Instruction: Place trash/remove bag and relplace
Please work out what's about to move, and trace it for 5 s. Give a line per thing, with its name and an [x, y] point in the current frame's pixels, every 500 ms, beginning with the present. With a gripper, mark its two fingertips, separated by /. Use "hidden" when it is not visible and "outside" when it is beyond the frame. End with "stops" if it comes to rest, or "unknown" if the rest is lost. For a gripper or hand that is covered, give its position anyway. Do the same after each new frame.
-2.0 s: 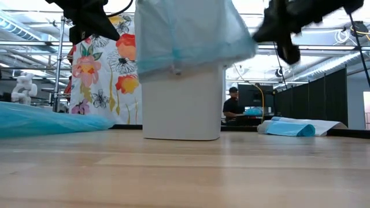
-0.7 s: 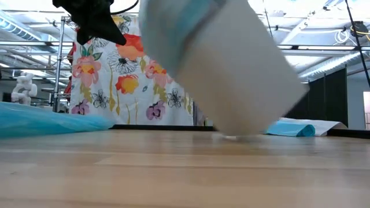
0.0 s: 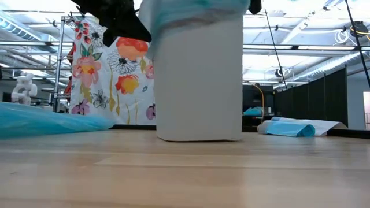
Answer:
white trash bin: [199, 66] [207, 64] [214, 63] [216, 64] [205, 66] [203, 67] [202, 67] [197, 68] stops
translucent blue trash bag: [192, 15] [188, 15] [183, 14] [178, 12] [176, 7] [177, 8] [172, 9] [150, 5] hidden hidden hidden
robot's left gripper: [151, 38]/[151, 38] [158, 26]/[158, 26] [158, 26]/[158, 26] [159, 24]/[159, 24] [159, 24]/[159, 24] [159, 24]/[159, 24] [158, 24]/[158, 24] [159, 24]/[159, 24] [159, 24]/[159, 24] [157, 29]/[157, 29] [142, 32]/[142, 32]

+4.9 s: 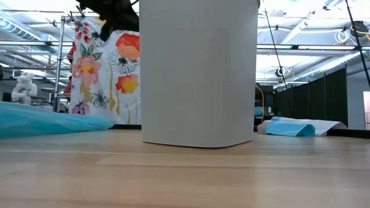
white trash bin: [198, 69] [198, 69] [198, 69] [181, 69] [171, 69] stops
robot's left gripper: [149, 29]/[149, 29] [144, 55]/[144, 55] [165, 37]/[165, 37] [157, 24]/[157, 24] [134, 35]/[134, 35] outside outside outside outside outside outside
robot's right gripper: outside outside outside outside outside outside outside outside outside [192, 0]/[192, 0] outside

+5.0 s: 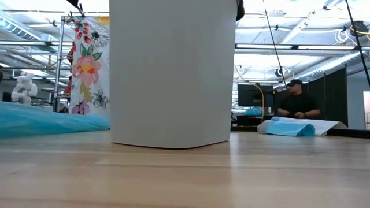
robot's left gripper: outside outside outside [137, 2]/outside [135, 11]/[134, 1] [136, 12]/[134, 3] outside outside [115, 23]/[115, 17] [142, 20]/[143, 13] outside
robot's right gripper: outside outside outside outside outside [191, 1]/[191, 1] outside outside stops

